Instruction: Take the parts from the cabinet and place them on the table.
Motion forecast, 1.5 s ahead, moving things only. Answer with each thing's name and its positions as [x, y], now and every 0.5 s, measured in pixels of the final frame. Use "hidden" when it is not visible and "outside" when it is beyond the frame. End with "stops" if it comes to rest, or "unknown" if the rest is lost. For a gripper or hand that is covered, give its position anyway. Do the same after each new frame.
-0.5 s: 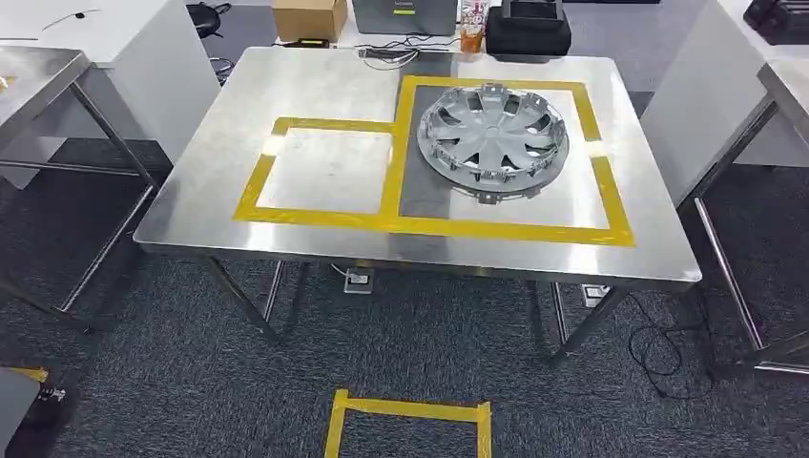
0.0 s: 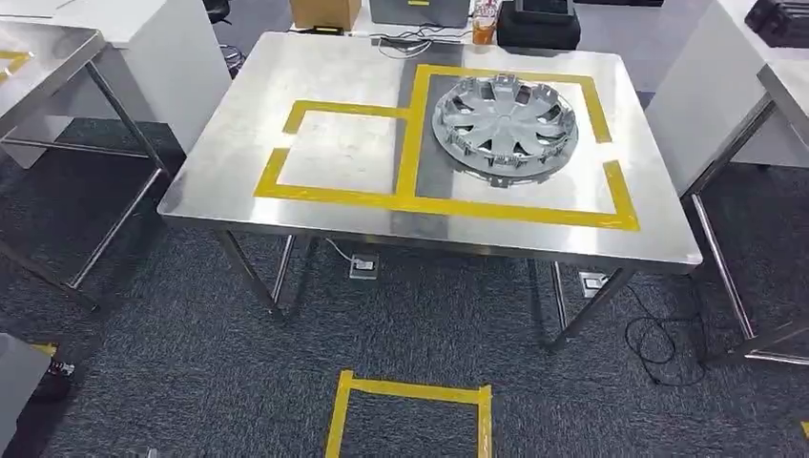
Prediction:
robot's left hand: [166, 446] [179, 413] [203, 418] [215, 415]

